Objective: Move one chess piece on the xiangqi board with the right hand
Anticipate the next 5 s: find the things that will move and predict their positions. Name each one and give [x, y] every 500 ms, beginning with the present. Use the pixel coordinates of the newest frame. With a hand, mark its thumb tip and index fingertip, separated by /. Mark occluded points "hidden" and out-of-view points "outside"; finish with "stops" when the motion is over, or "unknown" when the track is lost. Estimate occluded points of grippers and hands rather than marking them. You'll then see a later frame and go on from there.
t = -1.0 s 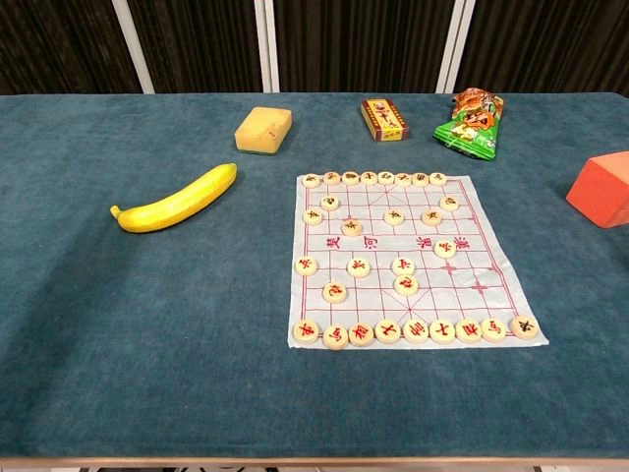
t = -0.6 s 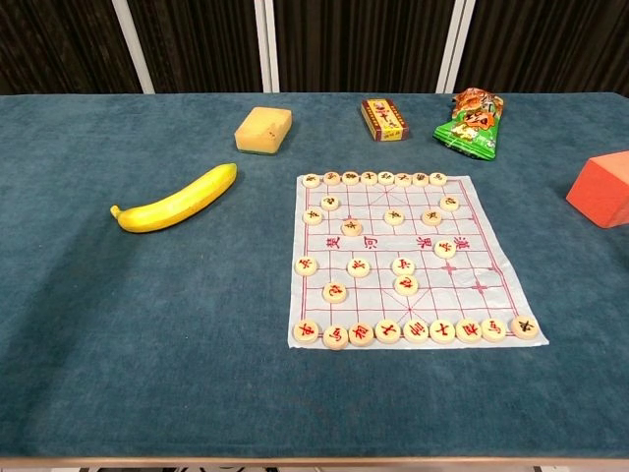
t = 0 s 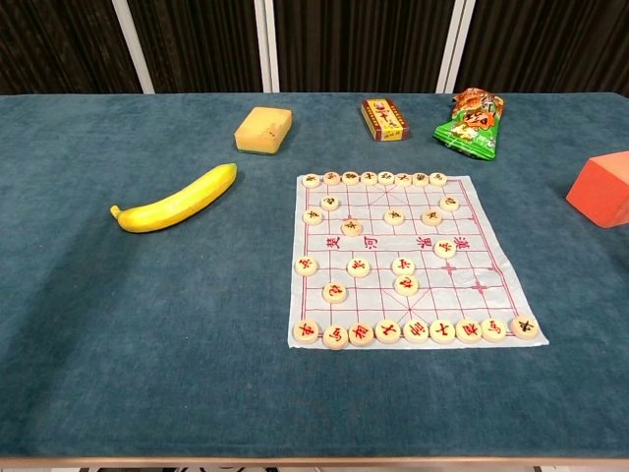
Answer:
right robot hand: outside outside outside [608, 173]/[576, 122] [543, 220]/[488, 176] [478, 264]/[426, 220] [450, 280]/[401, 238] [442, 293]/[396, 252] [443, 301]/[398, 261] stops

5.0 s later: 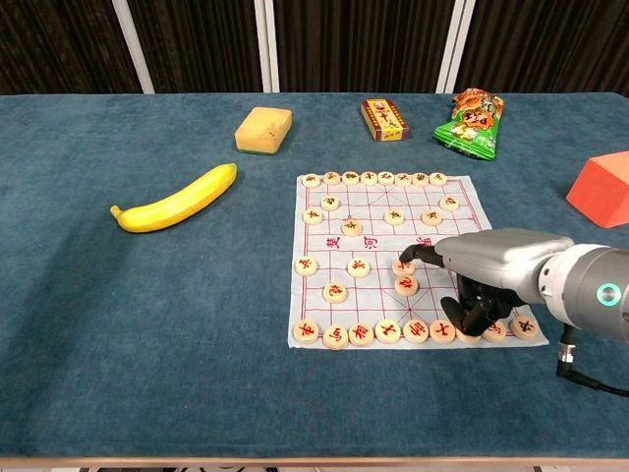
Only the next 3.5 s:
round wooden xiangqi piece with red soldier character: [403, 266] [403, 266] [404, 264] [405, 260] [406, 255] stops
right robot hand: [443, 300]/[401, 261] [441, 304]/[400, 265] [440, 305]/[400, 262] [439, 302]/[401, 258] [439, 296]/[403, 254] [435, 291]/[400, 250] [419, 269]/[383, 225] [499, 215]/[461, 127]

